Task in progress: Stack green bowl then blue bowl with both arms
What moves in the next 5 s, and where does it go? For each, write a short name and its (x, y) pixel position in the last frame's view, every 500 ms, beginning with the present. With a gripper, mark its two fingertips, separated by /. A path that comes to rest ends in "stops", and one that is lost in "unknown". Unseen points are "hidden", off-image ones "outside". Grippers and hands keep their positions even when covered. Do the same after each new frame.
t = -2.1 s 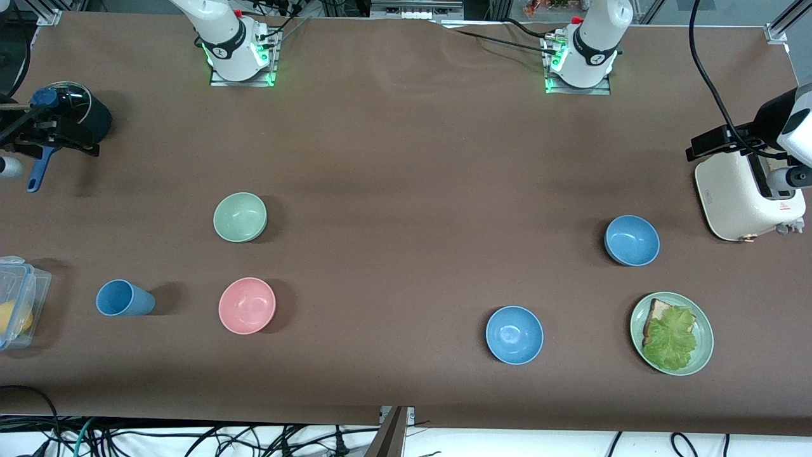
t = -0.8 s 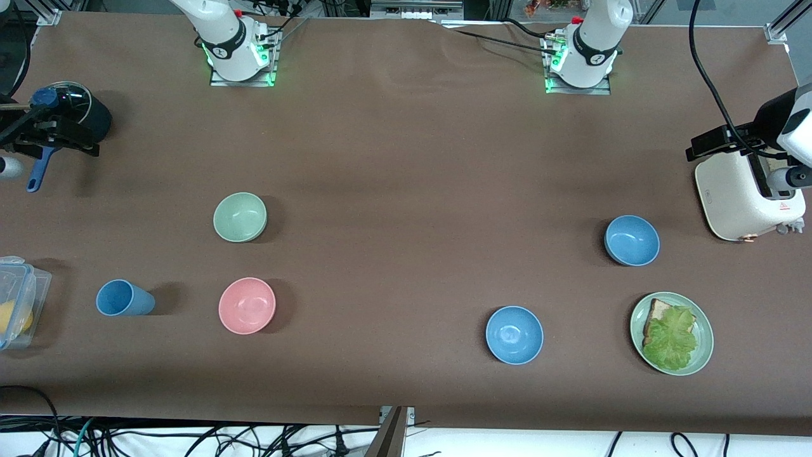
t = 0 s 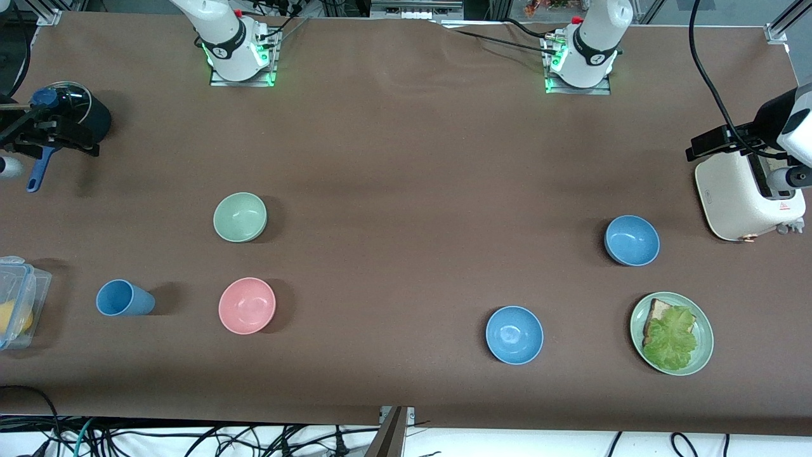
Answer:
robot's right gripper: (43, 154)/(95, 151) (43, 154)/(95, 151) (43, 154)/(95, 151) (43, 154)/(95, 151) (43, 154)/(95, 151) (43, 154)/(95, 152) (43, 154)/(95, 152) (43, 154)/(95, 152) (43, 154)/(94, 152) (68, 175)/(115, 173) (93, 205)/(135, 204)

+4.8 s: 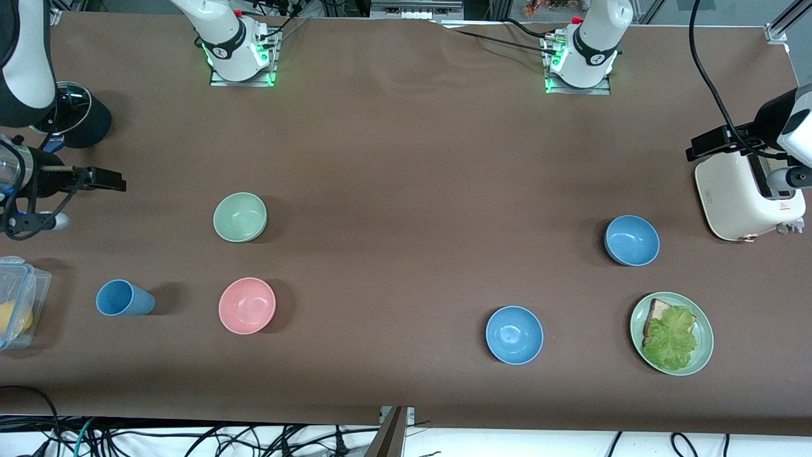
green bowl: (240, 217) (240, 217) (240, 217) (240, 217) (242, 218) (247, 219) (253, 221) (311, 222) (375, 223) (412, 218) (430, 210)
robot's left gripper: (689, 155)/(738, 150) (689, 156)/(738, 150) (689, 156)/(738, 150) (689, 156)/(738, 150) (689, 155)/(738, 149) (689, 155)/(737, 149) (688, 155)/(737, 149) (687, 155)/(735, 149) (687, 155)/(735, 149) (688, 156)/(736, 150) (715, 185)/(762, 177)
robot's right gripper: (77, 188)/(122, 186) (123, 219)/(160, 219) (165, 219)/(196, 221) (186, 213)/(214, 217) (199, 211)/(227, 214) (217, 212)/(225, 212) (227, 218)/(229, 218) (290, 220)/(292, 221) (355, 217)/(357, 218) (391, 210)/(393, 210) (412, 203)/(414, 203)

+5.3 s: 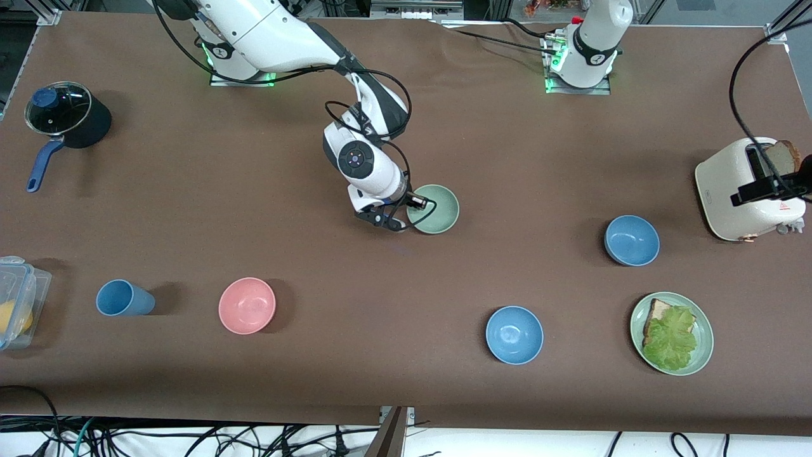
blue bowl: (632, 240) (632, 240) (632, 240) (632, 240) (632, 240) (625, 234) (618, 229) (554, 220) (477, 220) (450, 212) (437, 202)
robot's left gripper: (733, 203)/(777, 197) (683, 218)/(721, 213) (656, 232)/(692, 232) (638, 236)/(673, 236) (638, 234)/(661, 235) (641, 236)/(645, 236) (639, 231)/(641, 231) (569, 223)/(571, 224) (493, 223)/(495, 224) (469, 217)/(471, 217) (455, 204)/(456, 204)
robot's right gripper: (406, 203)/(419, 207) (382, 214)/(414, 223) (271, 245)/(309, 242) (176, 247)/(217, 243) (122, 230)/(167, 228) (52, 211)/(104, 213) (33, 190)/(88, 193) (35, 178)/(89, 178) stops

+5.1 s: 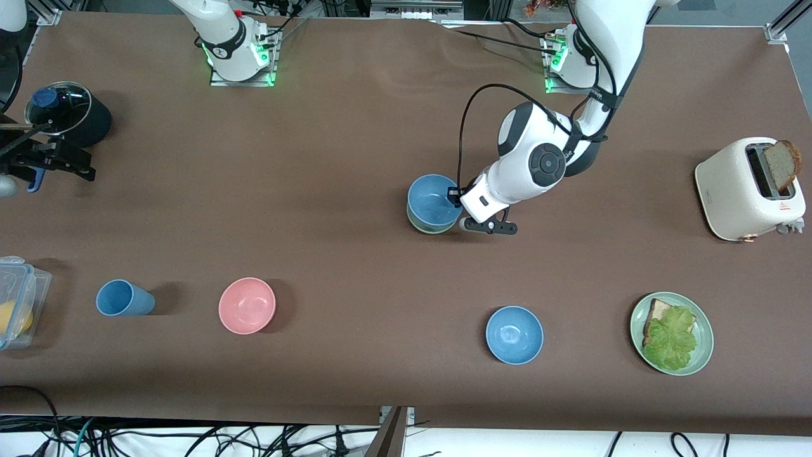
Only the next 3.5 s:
robot's left gripper: (455, 204)/(457, 204) (456, 202)/(457, 202) (455, 202)/(457, 202) (449, 204)/(460, 205) (456, 212)/(483, 212) (547, 211)/(581, 207) (633, 178)/(682, 174) (656, 176)/(705, 172)

